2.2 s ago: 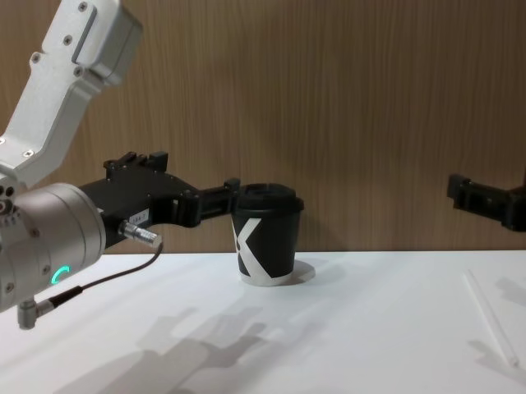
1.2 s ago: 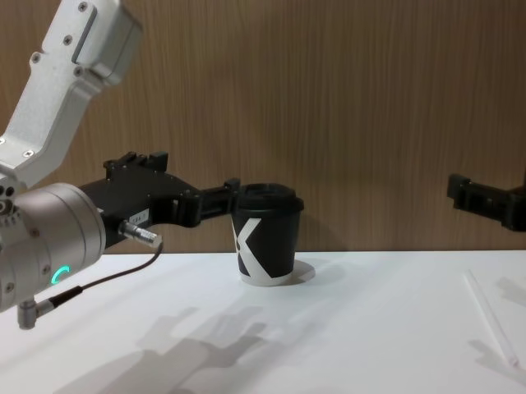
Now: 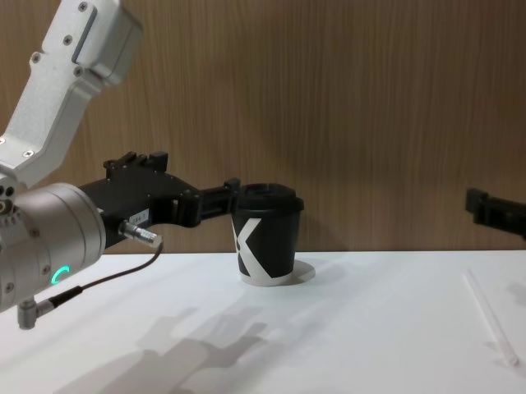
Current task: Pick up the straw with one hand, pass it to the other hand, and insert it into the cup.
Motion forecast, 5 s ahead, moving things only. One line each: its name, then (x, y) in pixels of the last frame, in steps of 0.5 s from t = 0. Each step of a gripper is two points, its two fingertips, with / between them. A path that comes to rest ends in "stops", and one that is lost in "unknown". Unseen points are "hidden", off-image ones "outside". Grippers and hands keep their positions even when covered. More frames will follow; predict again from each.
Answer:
right gripper: (471, 202)/(524, 189) (496, 234)/(524, 220) (503, 264)/(524, 250) (497, 290)/(524, 274) (487, 307)/(524, 290) (479, 317)/(524, 300) (470, 327)/(524, 310) (464, 334)/(524, 317) (461, 338)/(524, 321) (462, 339)/(521, 324) (466, 338)/(516, 325)

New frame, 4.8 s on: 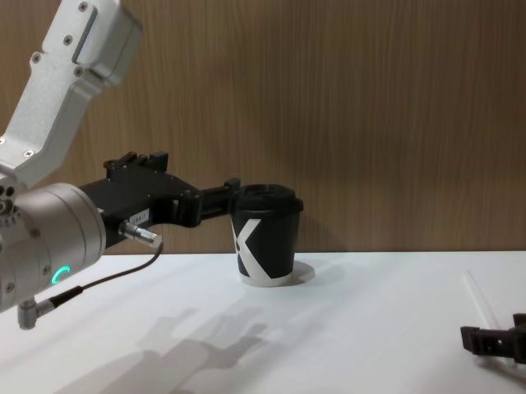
white straw: (491, 318) (491, 318) (491, 318) (491, 318) (491, 318) (489, 317) (479, 311) (469, 306) (460, 288) (457, 218) (453, 147)
right gripper: (465, 338)/(518, 325) (468, 337)/(514, 326) (470, 337)/(511, 327) (473, 337)/(508, 328) (477, 336)/(506, 329) (480, 334)/(504, 329) (487, 328)/(503, 324) (493, 322)/(503, 319) (499, 304)/(504, 302) (501, 239)/(506, 237) (504, 174)/(508, 171)

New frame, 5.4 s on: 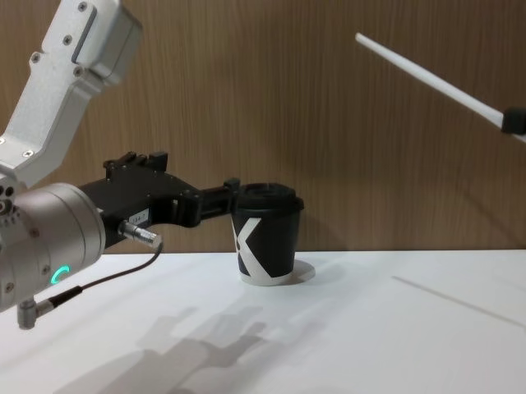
white straw: (450, 91) (432, 52) (419, 33) (404, 21) (398, 16) stops
left gripper: (234, 193)/(163, 165) (234, 193)/(163, 165) (234, 193)/(163, 165) (234, 193)/(163, 165) (235, 189)/(163, 161) (242, 125)/(168, 95) (245, 55)/(170, 29) (244, 10)/(171, 1) (248, 0)/(185, 7) (269, 0)/(223, 17) (290, 0)/(255, 14)
right gripper: (506, 121)/(510, 119) (484, 83)/(488, 80) (462, 60)/(466, 56) (438, 43)/(442, 40) (428, 35)/(432, 32) (426, 34)/(431, 30) stops

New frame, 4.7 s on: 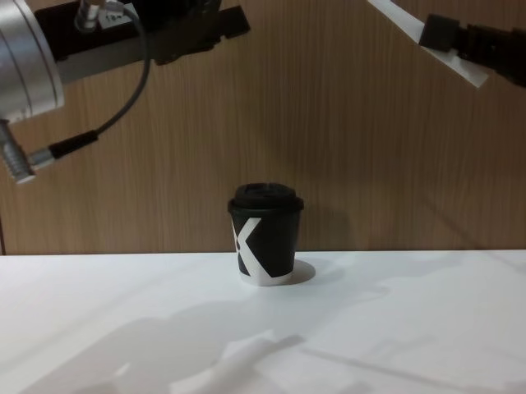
white straw: (395, 14) (395, 14) (395, 14) (395, 14) (395, 14) (384, 13) (376, 18) (368, 24) (358, 34) (357, 35) (337, 41)
left gripper: (279, 0)/(242, 20) (297, 0)/(264, 11) (319, 0)/(291, 1) (330, 0)/(301, 0) (328, 0)/(300, 2) (316, 0)/(306, 0) (307, 0)/(304, 0) (304, 0)/(302, 0) stops
right gripper: (425, 32)/(429, 29) (425, 32)/(429, 29) (425, 32)/(429, 29) (425, 32)/(429, 29) (425, 32)/(429, 29) (425, 32)/(429, 29) (425, 32)/(429, 29) (422, 31)/(431, 29) (416, 30)/(433, 30) (409, 31)/(440, 34) (410, 33)/(441, 34)

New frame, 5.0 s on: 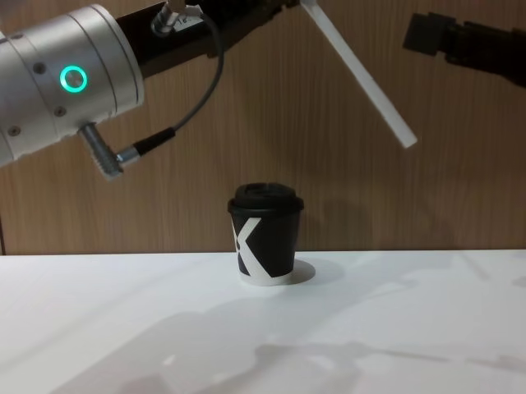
white straw: (337, 41) (296, 50) (250, 63) (209, 80) (208, 90) (238, 90) (256, 85) (264, 87) (271, 94) (276, 101) (276, 108)
left gripper: (302, 0)/(300, 0) (280, 6)/(276, 5) (247, 18)/(242, 17) (209, 44)/(204, 43) (209, 62)/(205, 60) (240, 60)/(235, 58) (259, 54)/(255, 53) (269, 57)/(265, 55) (277, 65)/(273, 64) (283, 74)/(278, 72) (283, 81)/(279, 80)

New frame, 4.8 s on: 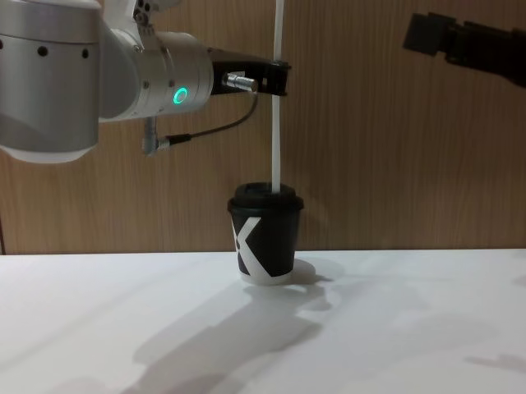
white straw: (276, 105) (275, 113) (284, 118) (281, 121) (279, 127) (279, 196) stops
left gripper: (284, 78)/(279, 76) (283, 86)/(279, 85) (290, 92)/(286, 90) (288, 94)/(284, 93) (287, 101)/(279, 99) (303, 103)/(264, 95) (315, 99)/(261, 86) (321, 86)/(258, 72) (313, 65)/(248, 51) (310, 55)/(243, 42) (317, 48)/(248, 37)
right gripper: (410, 33)/(441, 34) (410, 33)/(441, 34) (410, 33)/(441, 34) (410, 33)/(441, 34) (410, 33)/(441, 34) (410, 33)/(441, 34) (408, 12)/(438, 13) outside outside outside outside

